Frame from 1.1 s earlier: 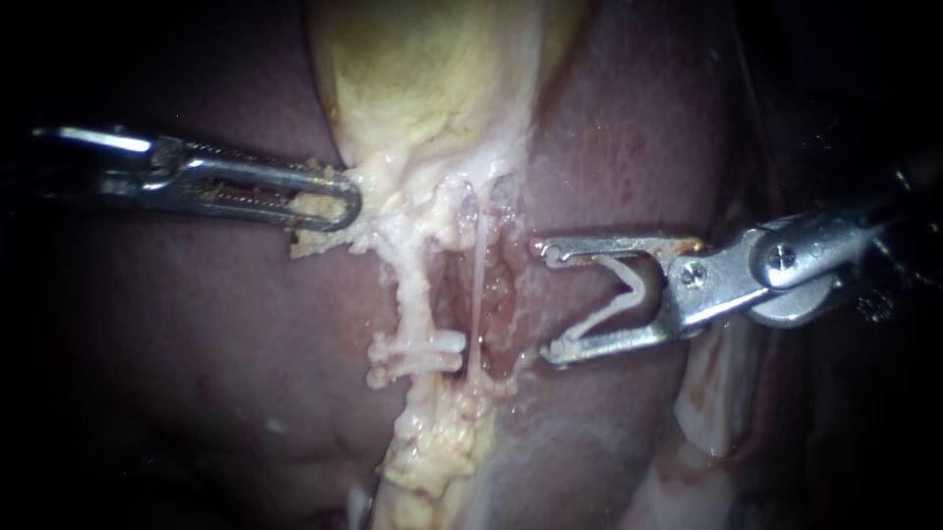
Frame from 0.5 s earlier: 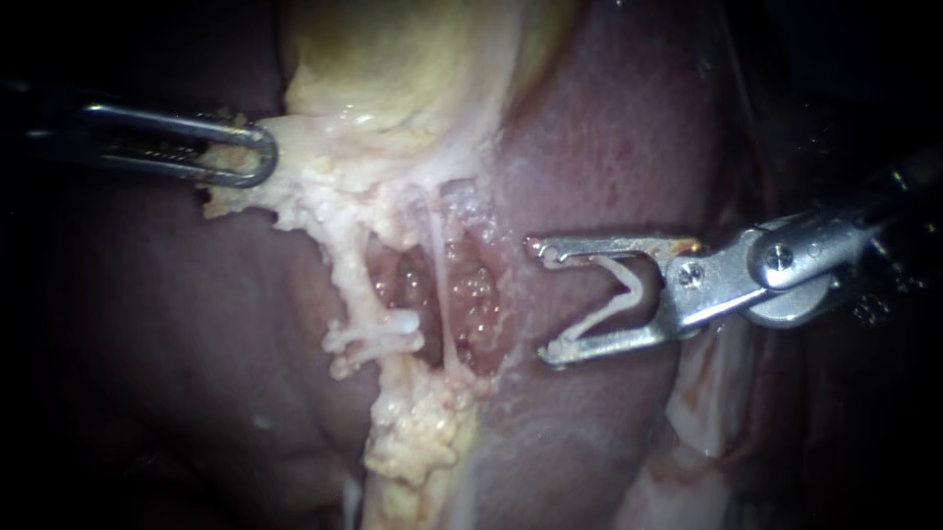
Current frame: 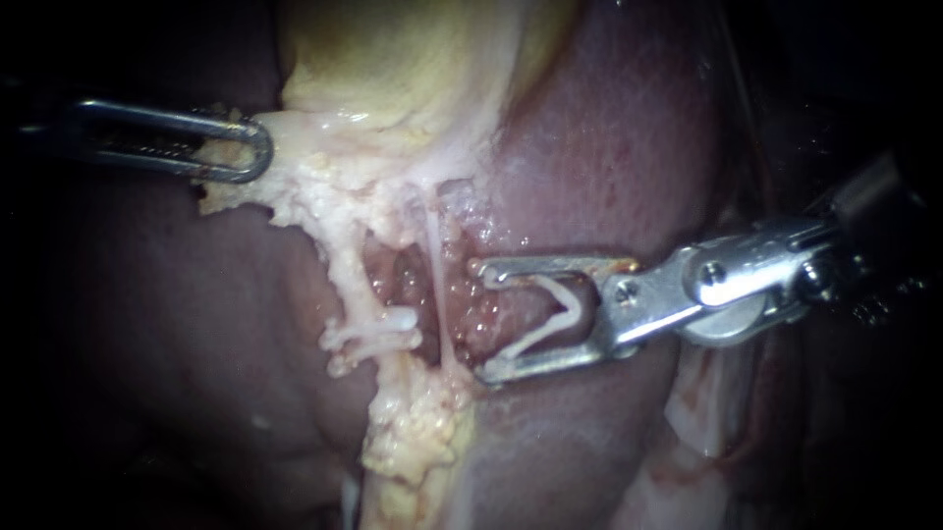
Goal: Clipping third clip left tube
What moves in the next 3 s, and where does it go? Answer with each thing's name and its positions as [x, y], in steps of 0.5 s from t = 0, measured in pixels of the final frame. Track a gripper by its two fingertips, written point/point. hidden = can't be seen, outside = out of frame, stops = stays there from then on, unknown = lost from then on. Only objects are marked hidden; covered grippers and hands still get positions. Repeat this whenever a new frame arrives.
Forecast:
white surgical clip: [539, 318] [480, 302] [472, 297] [426, 300] [373, 291] [345, 285] [337, 291]
left gripper: [271, 149]/[261, 158] [276, 155]/[265, 163] stops
right gripper: [473, 269]/[477, 372] [427, 262]/[423, 352] [416, 256]/[416, 346] [372, 264]/[370, 350] [324, 252]/[317, 341] [284, 250]/[281, 333] [277, 256]/[267, 340]

